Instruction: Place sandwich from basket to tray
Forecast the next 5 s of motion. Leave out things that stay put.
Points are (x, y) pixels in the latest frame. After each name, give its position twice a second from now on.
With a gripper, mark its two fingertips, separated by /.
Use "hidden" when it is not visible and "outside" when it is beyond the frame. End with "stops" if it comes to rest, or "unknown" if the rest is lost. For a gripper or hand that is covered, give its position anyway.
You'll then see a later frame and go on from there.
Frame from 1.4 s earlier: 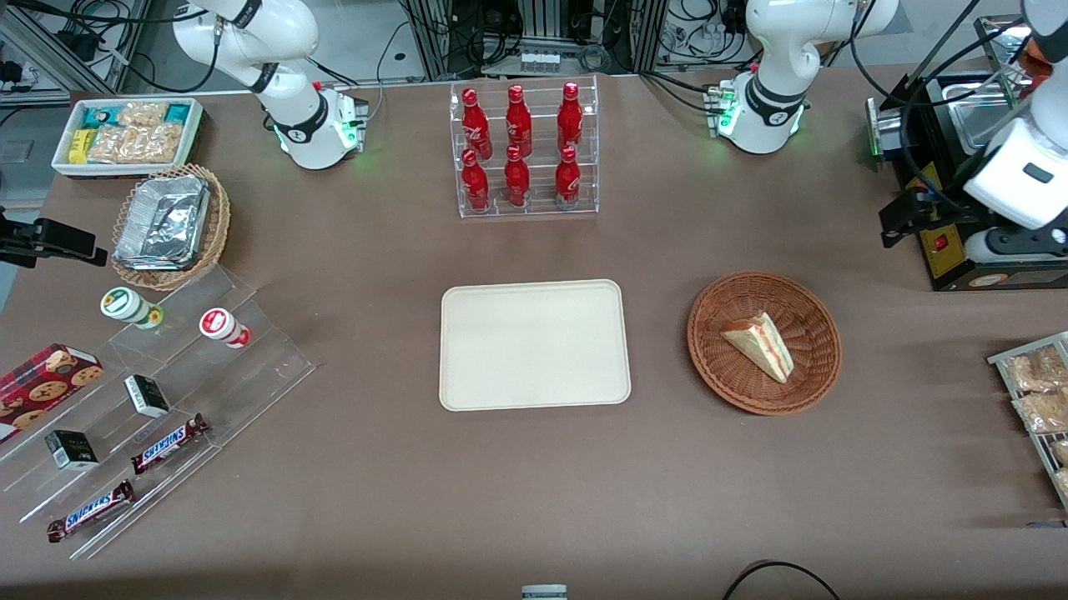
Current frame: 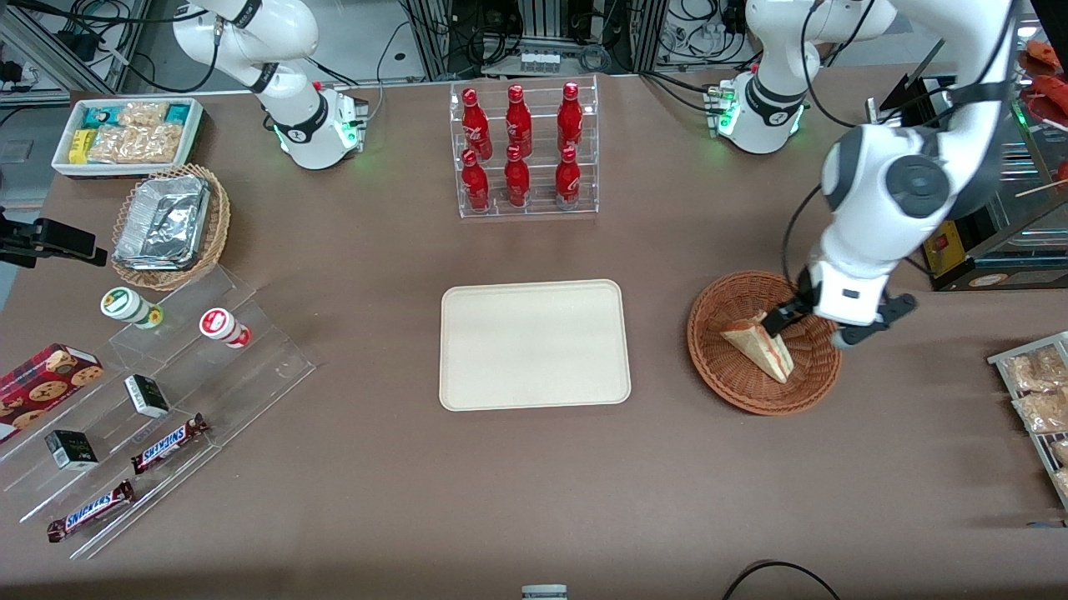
triangular sandwich: (761, 345) (761, 345) (761, 345) (732, 343) (695, 340) (642, 339) (564, 342) (530, 339) (524, 333) stops
gripper: (771, 332)/(811, 309) (740, 336)/(775, 310) (736, 345)/(767, 319) (752, 339)/(765, 328) (741, 319)/(750, 314) (616, 312)/(626, 310) (537, 319)/(546, 319) (526, 318)/(535, 319) (515, 317)/(541, 319) (509, 311)/(559, 313) (647, 319)/(705, 306)

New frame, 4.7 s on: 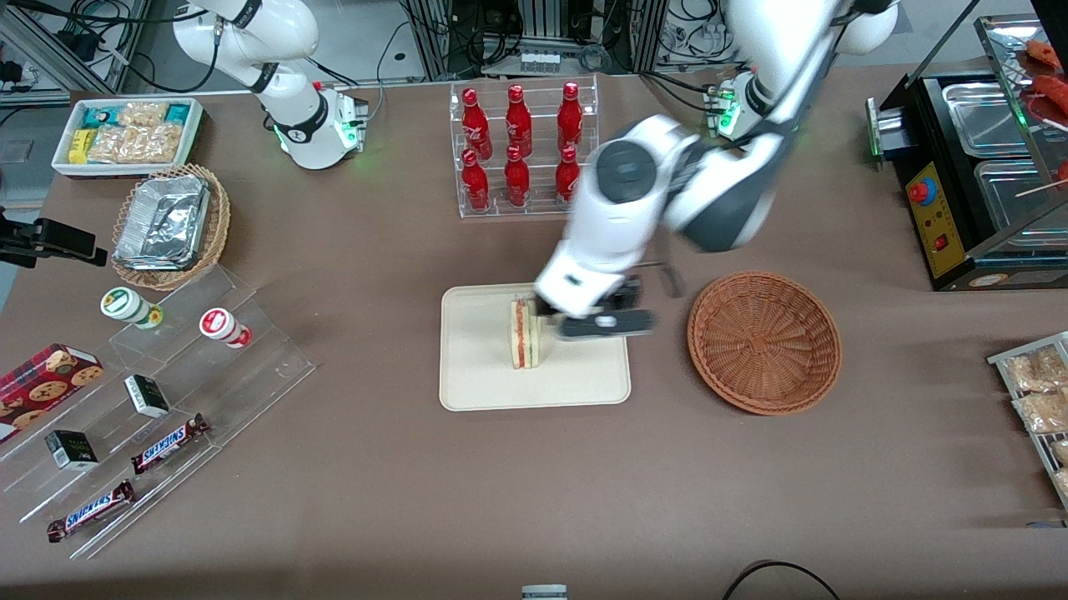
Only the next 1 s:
gripper: (548, 320)/(602, 315) (697, 312)/(756, 299) (808, 271)/(872, 267)

